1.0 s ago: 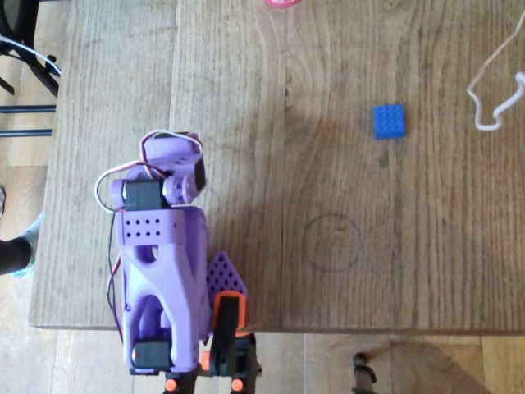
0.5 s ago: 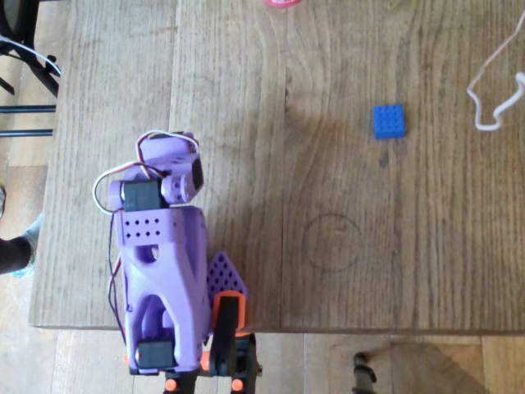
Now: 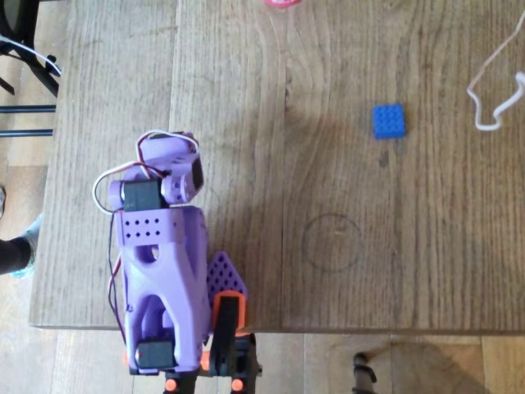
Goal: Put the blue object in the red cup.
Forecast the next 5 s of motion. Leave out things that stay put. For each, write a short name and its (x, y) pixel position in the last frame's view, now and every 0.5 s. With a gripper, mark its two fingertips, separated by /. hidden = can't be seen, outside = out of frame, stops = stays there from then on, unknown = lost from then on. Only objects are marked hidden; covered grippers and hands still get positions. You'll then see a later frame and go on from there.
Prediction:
blue toy brick: (389, 121) (389, 121) (389, 121) (389, 121) (389, 121) (389, 121) (390, 119) (397, 110) (403, 100) (426, 21) hidden
purple robot gripper: (174, 161)/(184, 159) (196, 127)/(206, 124) (251, 114)/(264, 108) (305, 100)/(323, 93) (360, 86)/(381, 77) (363, 99)/(405, 75) (367, 108)/(423, 74) (377, 105)/(423, 78) (388, 103)/(422, 81) (413, 29)/(441, 8) outside

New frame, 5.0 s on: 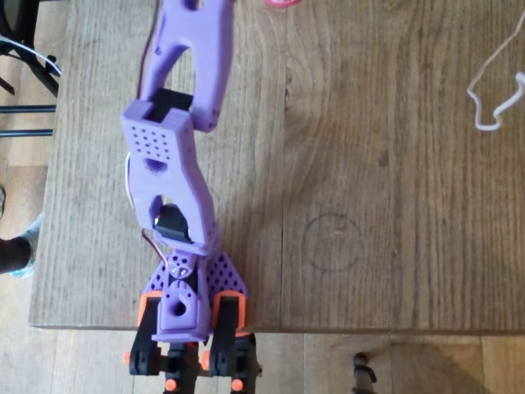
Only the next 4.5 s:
purple robot gripper: outside outside outside outside outside outside outside (172, 15)/(182, 12) (176, 73)/(185, 70) (180, 145)/(189, 143)

